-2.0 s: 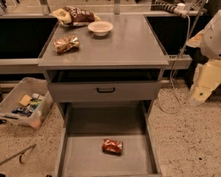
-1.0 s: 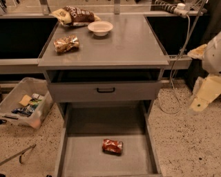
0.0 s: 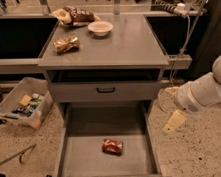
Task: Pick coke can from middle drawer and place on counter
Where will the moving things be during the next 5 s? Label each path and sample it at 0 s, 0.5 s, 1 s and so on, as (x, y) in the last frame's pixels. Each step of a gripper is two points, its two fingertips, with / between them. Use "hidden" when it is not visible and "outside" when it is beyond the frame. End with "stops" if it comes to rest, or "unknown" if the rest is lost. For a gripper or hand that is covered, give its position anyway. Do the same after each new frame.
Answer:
robot gripper: (164, 134)/(165, 90) (164, 135)/(166, 92) (160, 143)/(166, 102) (146, 151)/(154, 112) (130, 155)/(136, 120) (128, 156)/(135, 121) (121, 158)/(131, 125) (108, 157)/(120, 128) (104, 158)/(117, 131) (102, 159)/(115, 133) (102, 155)/(112, 136)

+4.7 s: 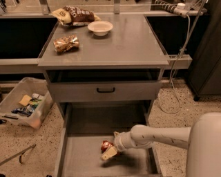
red coke can: (111, 148) (111, 148) (111, 145) (111, 142) (110, 128) (109, 121) (109, 113) (109, 101) (104, 80) (98, 60) (96, 54)
robot gripper: (102, 159)/(114, 133) (102, 154)/(110, 137) (102, 149)/(108, 137) (102, 144)/(107, 133) (99, 131)/(103, 119) (98, 124)/(102, 112) (97, 115)/(102, 102) (96, 103)/(102, 90) (90, 83)/(96, 68) (84, 63)/(89, 46) (82, 57)/(88, 41)

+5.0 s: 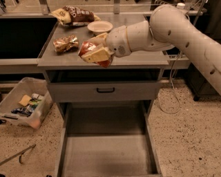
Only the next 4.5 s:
red coke can: (96, 54) (96, 42) (101, 32) (106, 27) (110, 29) (111, 35) (110, 40) (110, 42) stops
robot gripper: (82, 57)/(88, 41) (82, 46)/(87, 28) (88, 37)/(93, 18) (95, 32)/(101, 14) (99, 32)/(106, 17) (100, 37)/(107, 23) (100, 41)/(107, 29) (99, 43)/(106, 31) stops

